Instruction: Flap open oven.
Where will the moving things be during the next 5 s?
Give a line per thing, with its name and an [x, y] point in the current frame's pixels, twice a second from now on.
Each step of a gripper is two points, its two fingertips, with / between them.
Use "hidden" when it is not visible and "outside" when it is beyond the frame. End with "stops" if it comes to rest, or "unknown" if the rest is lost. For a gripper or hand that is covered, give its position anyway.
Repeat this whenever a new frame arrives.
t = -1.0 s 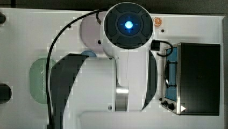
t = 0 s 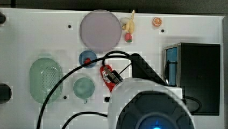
blue oven door with black handle: [171, 74] [171, 74] [171, 74] [171, 74] [171, 74] [171, 74] [171, 74] [169, 74] [166, 74] [159, 73] [153, 73]
gripper: [132, 96]/[121, 83] [132, 94]/[127, 88] [149, 84]/[142, 80] [169, 80]/[163, 78] [179, 78]/[173, 77] [177, 79]/[171, 78] [177, 78]/[171, 77] [175, 77]/[169, 77] [170, 76]/[164, 76] [157, 73]/[152, 73] [142, 75]/[138, 76]

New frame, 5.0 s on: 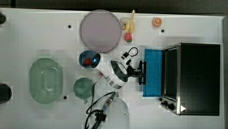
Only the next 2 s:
gripper: [142, 75]/[138, 76] [139, 77]/[135, 77] [126, 68]/[122, 65] [117, 54]/[112, 50] [122, 62]/[117, 56]

